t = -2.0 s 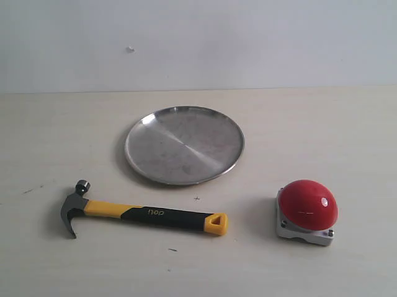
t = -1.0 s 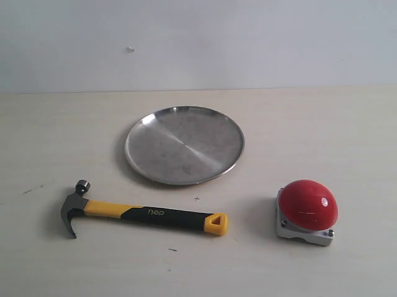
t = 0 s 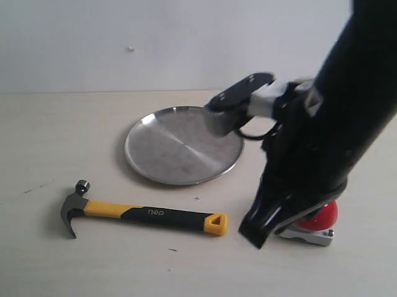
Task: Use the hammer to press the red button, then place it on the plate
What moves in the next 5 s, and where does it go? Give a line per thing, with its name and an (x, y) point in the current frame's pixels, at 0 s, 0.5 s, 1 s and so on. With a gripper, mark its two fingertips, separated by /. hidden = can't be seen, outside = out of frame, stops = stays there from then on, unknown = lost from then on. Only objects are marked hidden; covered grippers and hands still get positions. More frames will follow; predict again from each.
yellow and black claw hammer: (143, 213) (143, 213) (143, 213) (143, 213) (143, 213) (143, 213) (144, 210) (139, 197) (113, 148) (97, 137) (62, 109)
robot's right gripper: (271, 224)/(271, 224) (172, 224)/(172, 224) (98, 225)/(99, 225) (93, 214)/(105, 189) (105, 225)/(115, 196) (108, 229)/(118, 200) (118, 218)/(122, 201) (111, 209)/(118, 193) (89, 162)/(100, 147) (69, 143)/(83, 130) (33, 107)/(50, 94)

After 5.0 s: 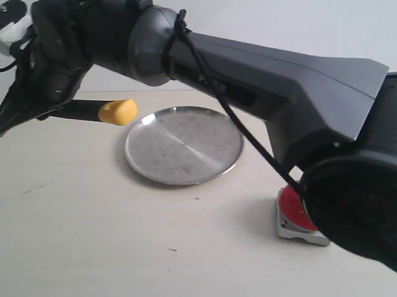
yellow and black claw hammer: (62, 109) (3, 65) (1, 96) hidden (47, 23) (188, 77) (237, 118) (233, 119) (221, 98) (200, 77) (192, 73)
robot's right gripper: (33, 107)/(50, 94) outside outside outside outside (117, 32)/(144, 20) (170, 80)/(193, 67) (163, 84)/(187, 72) (154, 56)/(178, 41) (160, 11)/(185, 7) (155, 20)/(179, 16)

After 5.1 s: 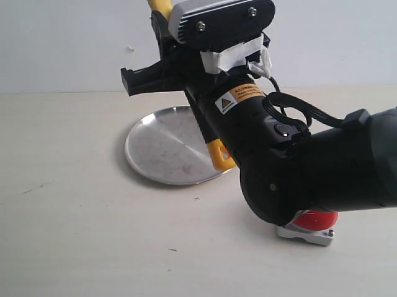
robot's left gripper: outside outside outside (89, 132)/(89, 132) (141, 142)/(147, 130) (176, 147)/(184, 135) (184, 126)/(193, 119) (209, 115)/(221, 109) (206, 108)/(222, 102) (206, 110)/(221, 105) (207, 108)/(216, 105)
robot's right gripper: (156, 21)/(180, 16) (167, 22)/(190, 17) (169, 22)/(193, 17) (167, 11)/(192, 7) (166, 14)/(190, 10) (168, 15)/(191, 11) (168, 15)/(192, 11) (168, 13)/(192, 10) (167, 16)/(190, 14) stops

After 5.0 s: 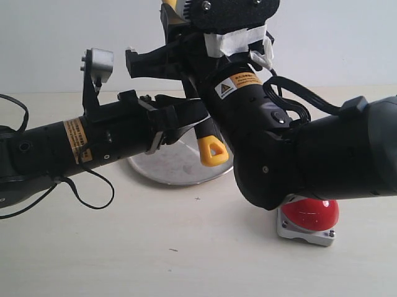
yellow and black claw hammer: (189, 67) (189, 67) (188, 67) (187, 67) (195, 70) (198, 78) (190, 93) (200, 106) (211, 125) (221, 152) (230, 179)
robot's left gripper: (207, 108)/(216, 105) (206, 108)/(216, 105) (206, 107)/(216, 104) (199, 110)/(209, 107) (196, 104)/(206, 102) (182, 109)/(193, 108) (160, 128)/(172, 131) (159, 137)/(171, 143) (183, 147)/(192, 153) (183, 151)/(192, 158) (200, 209)/(205, 227)
robot's right gripper: (165, 15)/(188, 13) (163, 15)/(187, 13) (161, 15)/(185, 11) (154, 3)/outside (159, 1)/outside outside outside outside (373, 113)/(373, 113) outside outside

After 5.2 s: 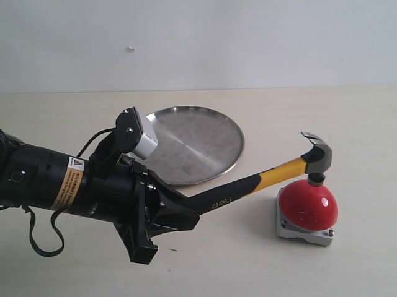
yellow and black claw hammer: (234, 190) (238, 175) (250, 128) (254, 103) (252, 102) (249, 100) (219, 99) (189, 98) (166, 95) (169, 102) (171, 112)
red dome button on grey base: (307, 212) (307, 212) (307, 212) (314, 218) (327, 229) (339, 239) stops
robot's left gripper: (193, 207)/(200, 223) (193, 204)/(200, 220) (192, 138)/(200, 158) (196, 177)/(204, 194) (194, 208)/(202, 223) (190, 130)/(198, 148) (159, 102)/(172, 114) (131, 101)/(146, 105) (150, 120)/(164, 119) (161, 127)/(173, 122) (176, 137)/(185, 131)

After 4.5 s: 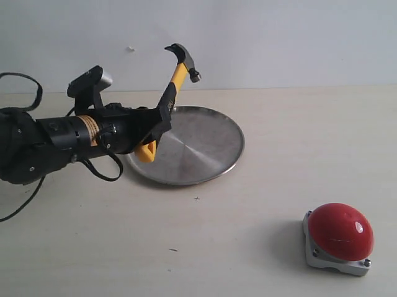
yellow and black claw hammer: (169, 102) (171, 112) (173, 122) (174, 125) (176, 125) (177, 124) (181, 128) (181, 135) (177, 138) (177, 143) (177, 150)
robot's left gripper: (161, 127)/(173, 122) (176, 137)/(185, 131) (172, 140)/(182, 134) (168, 147)/(178, 142) (168, 147)/(178, 143) (168, 146)/(179, 142) (174, 155)/(184, 152) (170, 158)/(180, 155) (169, 159)/(179, 155) (167, 159)/(178, 156) (166, 150)/(184, 144)

